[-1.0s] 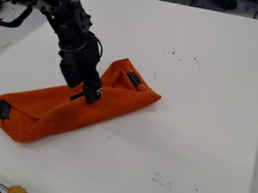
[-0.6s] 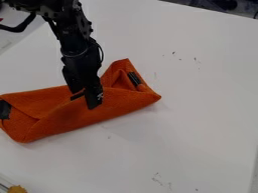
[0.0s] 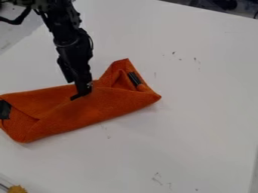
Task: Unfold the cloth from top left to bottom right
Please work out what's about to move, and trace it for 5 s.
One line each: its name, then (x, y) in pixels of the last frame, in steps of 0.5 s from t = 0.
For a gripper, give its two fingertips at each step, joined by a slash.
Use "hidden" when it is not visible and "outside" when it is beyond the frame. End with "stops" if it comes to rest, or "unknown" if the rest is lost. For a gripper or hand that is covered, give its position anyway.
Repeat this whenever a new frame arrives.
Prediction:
black robot gripper: (83, 95)/(71, 82) (85, 101)/(73, 89) (84, 101)/(80, 98) (83, 100)/(81, 99) (85, 95)/(81, 95) (87, 95)/(80, 91) (88, 102)/(77, 91) (87, 104)/(74, 90) (85, 102)/(78, 96) (86, 98)/(82, 97) (90, 94)/(86, 93)

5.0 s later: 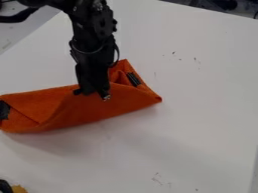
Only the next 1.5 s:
orange cloth: (79, 102) (79, 115) (81, 122) (81, 122)
black robot gripper: (90, 94)/(86, 93) (97, 146)/(93, 145) (104, 164)/(100, 162) (116, 173)/(94, 158)

